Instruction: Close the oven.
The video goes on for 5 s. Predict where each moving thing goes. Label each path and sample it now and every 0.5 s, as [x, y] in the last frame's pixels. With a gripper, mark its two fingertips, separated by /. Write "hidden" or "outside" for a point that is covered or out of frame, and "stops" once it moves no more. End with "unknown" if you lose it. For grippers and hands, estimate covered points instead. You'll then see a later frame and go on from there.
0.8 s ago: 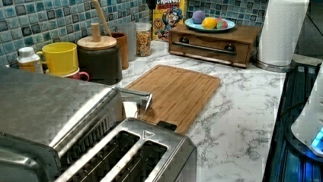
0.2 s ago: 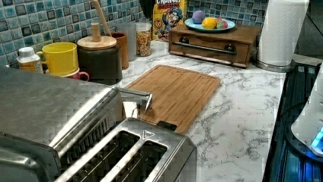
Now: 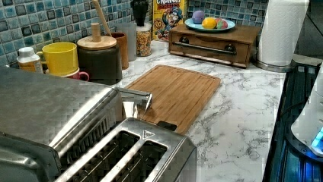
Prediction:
black robot gripper: [140, 26]/[142, 23] [129, 51]/[131, 46] [132, 63]/[135, 58] [134, 64]/[137, 60] [126, 76]/[129, 72] [120, 91]/[122, 88] [118, 93]/[121, 89] [115, 94]/[118, 90] [114, 93]/[116, 90] [113, 88]/[116, 86] [112, 82]/[115, 79]

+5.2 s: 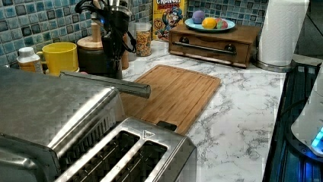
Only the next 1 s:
glass oven door with metal handle: [103, 102] [100, 100] [95, 97]
black robot gripper: [112, 79]/[115, 77] [109, 71]/[112, 69] [96, 62]/[99, 60]

